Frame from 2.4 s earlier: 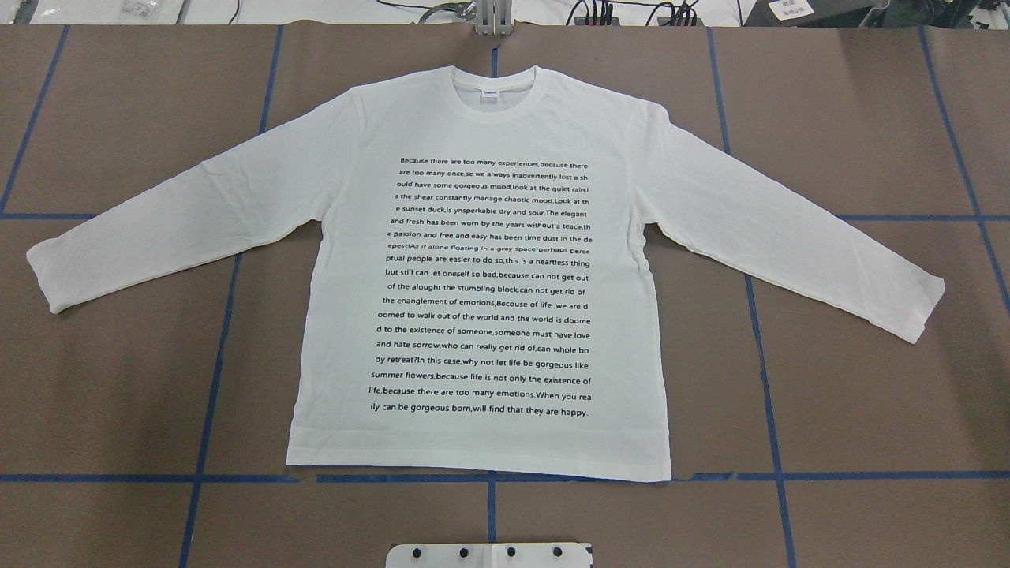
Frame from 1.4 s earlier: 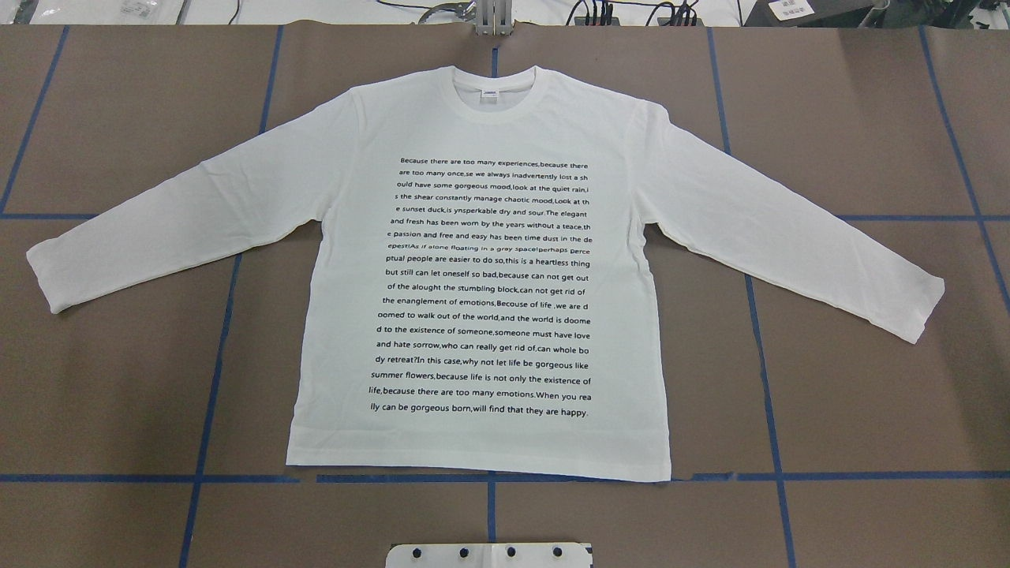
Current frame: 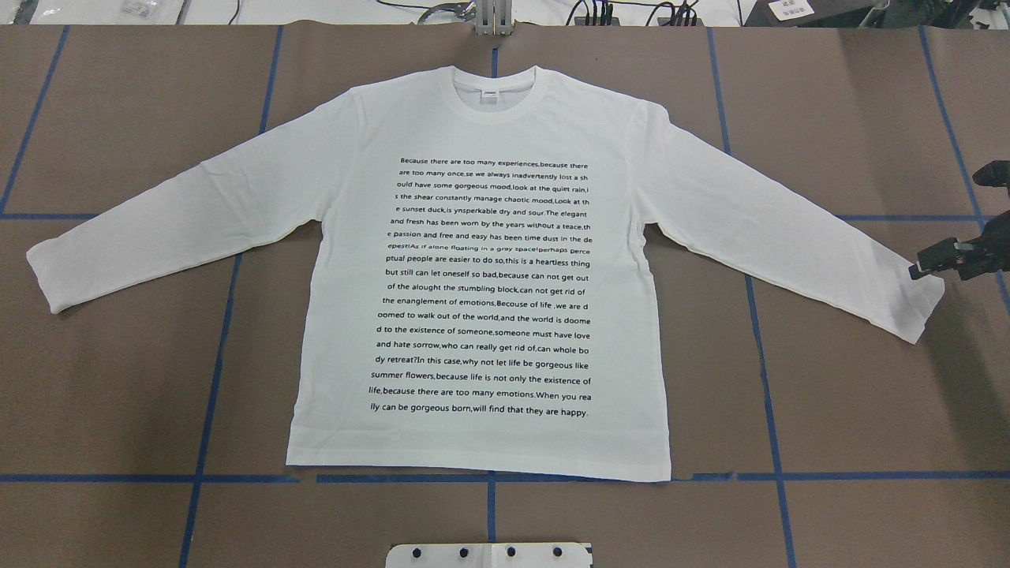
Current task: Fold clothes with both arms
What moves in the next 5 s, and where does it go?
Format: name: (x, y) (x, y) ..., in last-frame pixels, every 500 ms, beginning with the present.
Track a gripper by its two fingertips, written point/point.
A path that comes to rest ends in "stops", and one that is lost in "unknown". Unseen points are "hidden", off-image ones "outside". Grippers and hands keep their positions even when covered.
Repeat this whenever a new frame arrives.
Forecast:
white long-sleeve printed shirt: (484, 267) (484, 267) (484, 267) (479, 266) (472, 265) (465, 266) (457, 268) stops
robot's left gripper: outside outside outside outside outside outside outside outside outside outside outside/(1, 216)
robot's right gripper: (914, 274)/(961, 274) (918, 282)/(949, 282) (931, 283)/(932, 283) (901, 244)/(902, 244) (768, 161)/(770, 162) (576, 118)/(578, 119) (424, 143)/(425, 144) (372, 180)/(373, 180) (359, 182)/(361, 182) (313, 165)/(359, 187) (412, 125)/(469, 160)

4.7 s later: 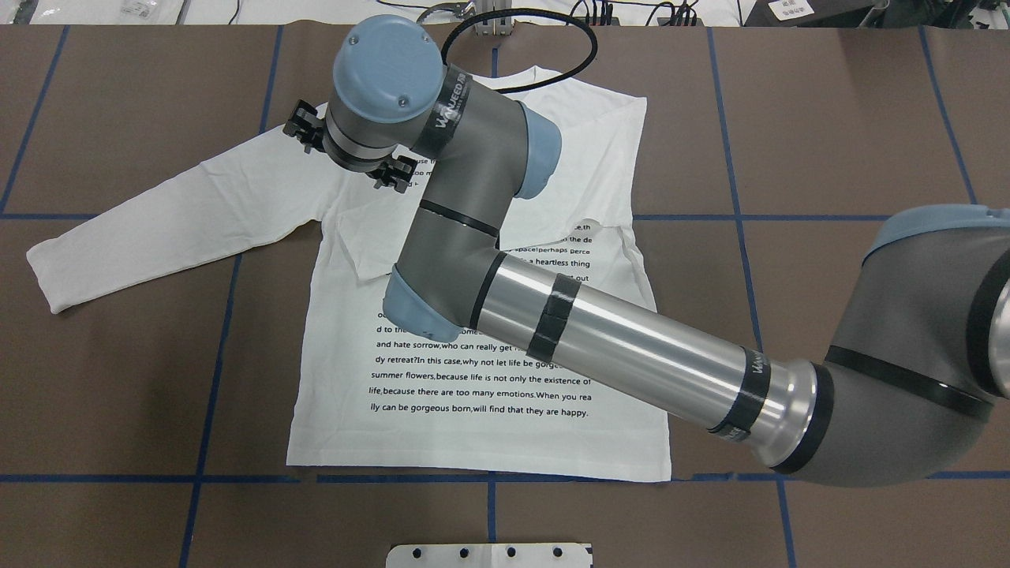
white long-sleeve printed shirt: (450, 271) (450, 271) (450, 271) (450, 271) (450, 271) (450, 271) (452, 271) (463, 272) (475, 276) (483, 278) (484, 279)
robot's left gripper: outside outside/(35, 226) (17, 235)/(54, 238) (20, 244)/(51, 247) (25, 253)/(52, 255) (45, 252)/(53, 253) (84, 219)/(85, 219) (175, 158)/(176, 158) (389, 150)/(390, 150) (550, 206)/(551, 206) (589, 236)/(591, 235)
robot's right gripper: (326, 148)/(384, 178) (519, 108)/(571, 145) (647, 116)/(698, 148) (661, 121)/(712, 152) (661, 120)/(712, 151) (661, 119)/(712, 150) (668, 120)/(719, 152) (719, 128)/(770, 156) (783, 149)/(836, 169) (806, 157)/(861, 178) (809, 160)/(864, 180)

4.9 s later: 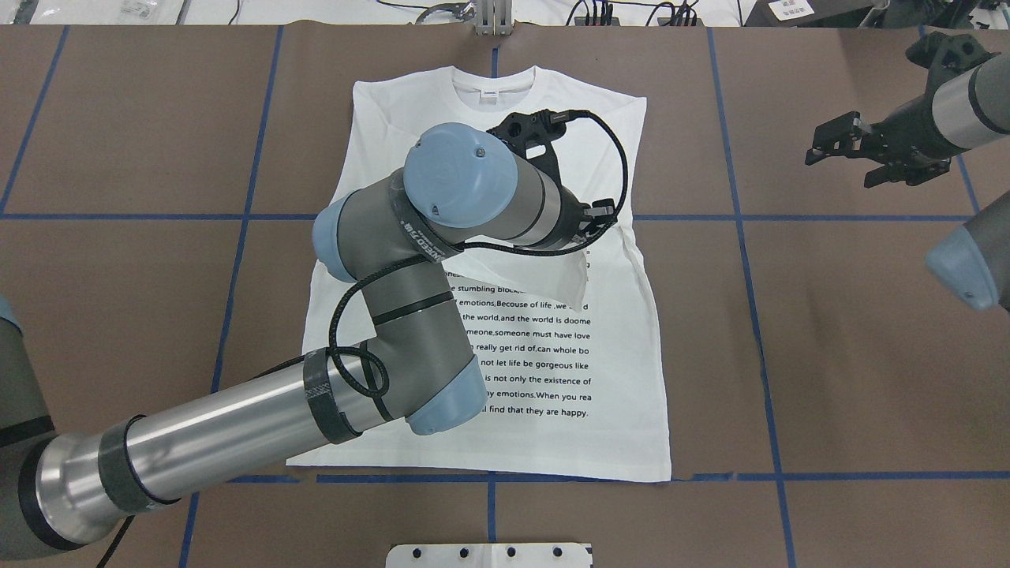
robot's left gripper: (585, 234)/(587, 234) (604, 235)/(612, 233) (564, 242)/(612, 228) (431, 221)/(483, 217) (342, 201)/(391, 202) (326, 203)/(374, 204) (321, 206)/(370, 207) (320, 208)/(370, 208) (320, 211)/(370, 210) (299, 267)/(348, 255) (276, 408)/(325, 392)
robot's right gripper: (810, 160)/(864, 180) (808, 159)/(862, 179) (780, 174)/(833, 199) (701, 278)/(755, 306) (648, 394)/(701, 425) (637, 450)/(688, 485) (636, 460)/(684, 493) (648, 466)/(671, 483) (659, 473)/(660, 474) (667, 467)/(668, 468) (670, 467)/(671, 468)

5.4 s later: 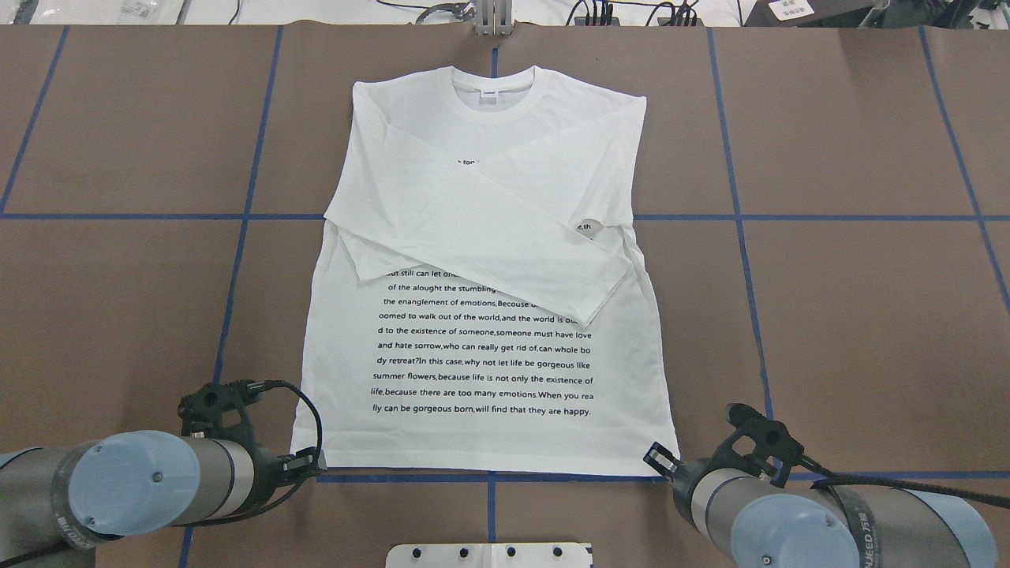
white long-sleeve printed shirt: (486, 279) (486, 279) (486, 279) (486, 279) (486, 280) (485, 295) (482, 324) (479, 295) (477, 269) (476, 244) (475, 219)
robot's left gripper: (272, 478)/(317, 465) (275, 477)/(311, 467) (279, 464)/(306, 456) (284, 467)/(310, 459) (299, 463)/(300, 463) (309, 503)/(309, 502) (316, 550)/(317, 550) (313, 419)/(313, 419) (308, 238)/(308, 238) (316, 169)/(316, 169) (317, 139)/(317, 139)
robot's right gripper: (670, 468)/(671, 468) (669, 467)/(670, 468) (669, 468)/(670, 468) (669, 467)/(670, 468) (668, 468)/(669, 469) (662, 496)/(663, 496) (675, 519)/(676, 520) (674, 408)/(675, 409) (663, 251)/(664, 251) (649, 156)/(650, 156) (624, 128)/(625, 129)

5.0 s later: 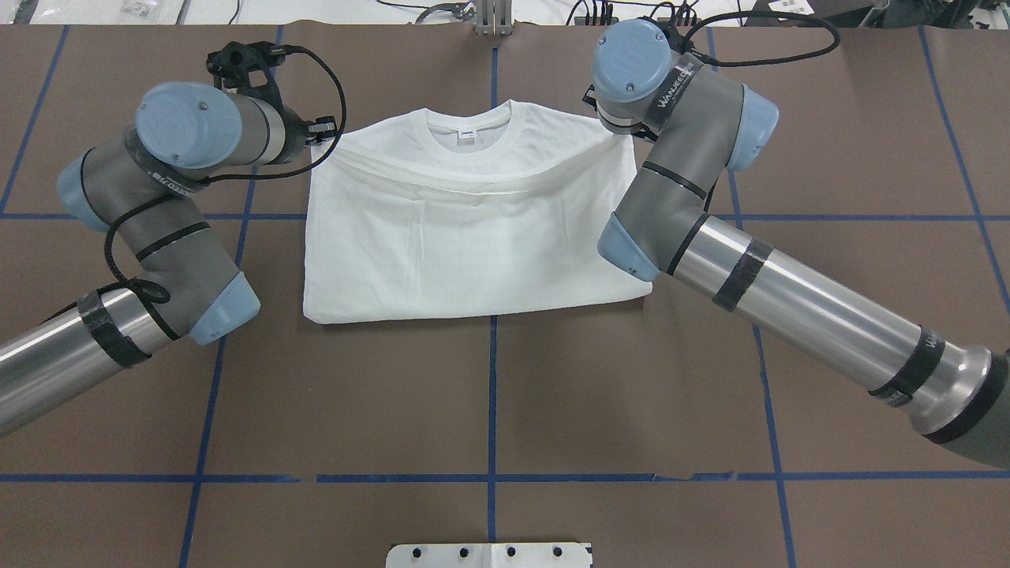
white long-sleeve printed shirt: (475, 218) (475, 214) (475, 213) (475, 213) (475, 213) (475, 213) (476, 213) (478, 214) (531, 264) (588, 329) (598, 352)
robot's left gripper: (317, 138)/(317, 138) (321, 139)/(321, 139) (312, 134)/(329, 130) (302, 119)/(330, 113) (298, 122)/(327, 114) (299, 121)/(329, 113) (294, 125)/(324, 118) (289, 130)/(319, 123) (298, 140)/(328, 132) (344, 233)/(376, 214) (383, 359)/(425, 333)
robot's right gripper: (624, 128)/(625, 129) (625, 132)/(626, 132) (620, 113)/(638, 124) (632, 153)/(663, 177) (633, 244)/(667, 276) (629, 267)/(665, 302) (631, 280)/(653, 303) (642, 294)/(643, 295) (695, 370)/(696, 371) (723, 524)/(725, 525) (720, 550)/outside

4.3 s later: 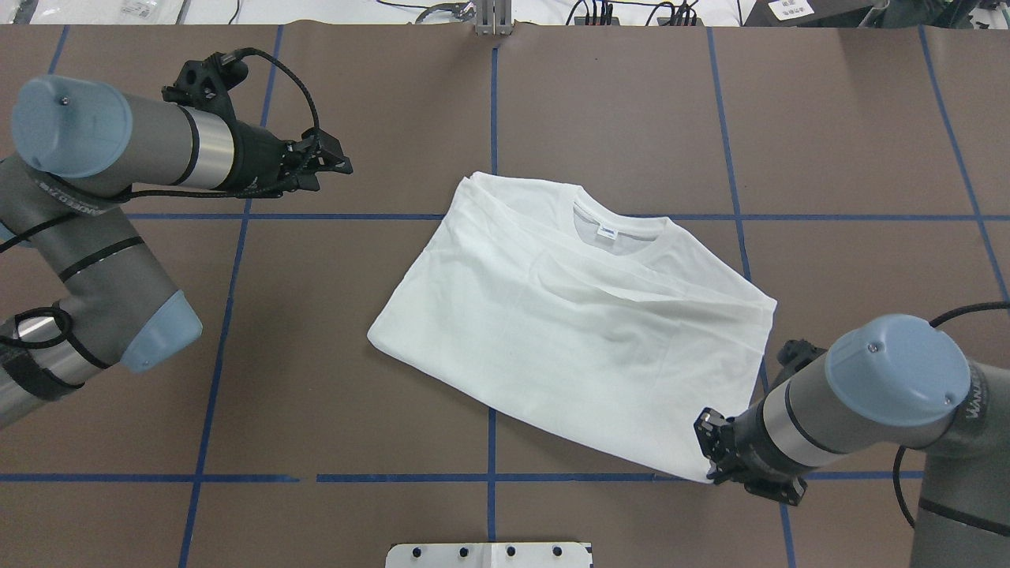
white long-sleeve printed shirt: (584, 320) (595, 343) (605, 367) (614, 385) (614, 385) (614, 385) (614, 385) (614, 385) (614, 385) (605, 378) (526, 329)
robot's left gripper: (322, 186)/(351, 171) (377, 325)/(415, 300) (386, 388)/(431, 363) (389, 372)/(430, 350) (395, 364)/(430, 345) (404, 352)/(414, 346) (390, 359)/(414, 346) (387, 374)/(422, 355) (395, 386)/(426, 371) (401, 355)/(403, 354) (358, 225)/(358, 225)
robot's right gripper: (714, 475)/(716, 476) outside (697, 415)/(750, 460) (691, 269)/(744, 308) (697, 251)/(751, 284) (699, 249)/(753, 282) stops

